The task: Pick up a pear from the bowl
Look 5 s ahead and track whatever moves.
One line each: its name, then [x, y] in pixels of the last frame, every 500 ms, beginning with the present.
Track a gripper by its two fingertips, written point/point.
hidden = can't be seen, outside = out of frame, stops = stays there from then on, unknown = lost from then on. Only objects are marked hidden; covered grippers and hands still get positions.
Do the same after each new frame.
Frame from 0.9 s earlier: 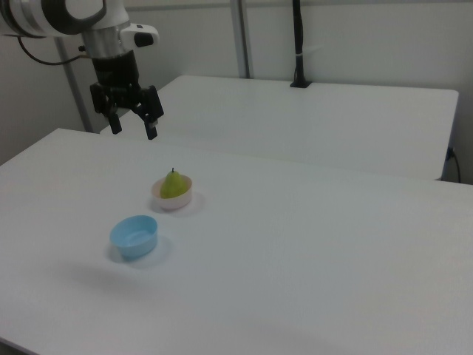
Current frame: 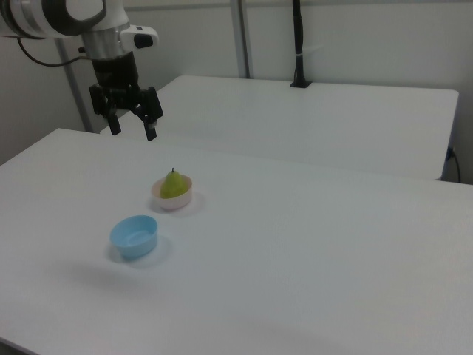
green pear: [174, 186] [174, 186] [174, 186] [174, 186] [174, 186] [174, 186] [170, 188] [172, 174] [176, 157] [187, 154] [210, 172]
gripper: [152, 138]/[119, 134] [159, 138]/[125, 135] [162, 149]/[131, 147] [173, 168]/[143, 166] [180, 178]/[152, 177] [181, 188]/[155, 186] [180, 191]/[159, 190] [180, 188]/[159, 187] [178, 163]/[157, 162] [203, 153]/[182, 152] [241, 175]/[218, 174]

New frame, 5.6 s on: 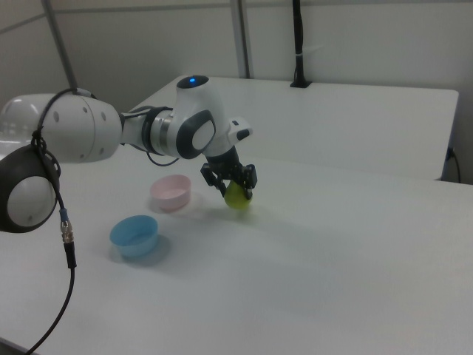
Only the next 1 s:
gripper: [249, 198]/[227, 196] [255, 196]/[226, 195] [240, 168]/[209, 167]

